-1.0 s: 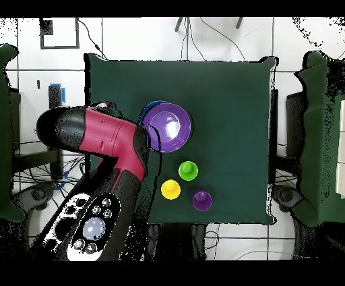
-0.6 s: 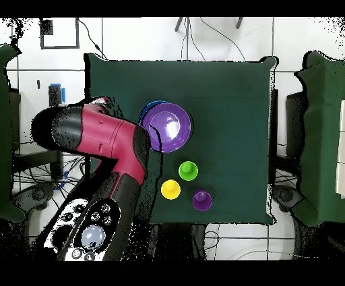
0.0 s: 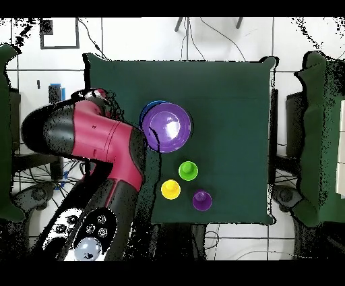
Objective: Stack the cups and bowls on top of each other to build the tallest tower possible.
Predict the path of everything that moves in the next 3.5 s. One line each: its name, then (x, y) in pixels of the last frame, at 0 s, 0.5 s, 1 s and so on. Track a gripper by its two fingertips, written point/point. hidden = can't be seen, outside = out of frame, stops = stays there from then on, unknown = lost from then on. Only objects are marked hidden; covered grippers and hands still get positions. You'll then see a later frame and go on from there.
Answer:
gripper: (111, 95)/(117, 107) (109, 98)/(116, 111) (116, 108)/(123, 120) (122, 116)/(128, 127) (122, 129)/(127, 139) (117, 139)/(121, 149) (113, 143)/(117, 153) (112, 148)/(115, 158)

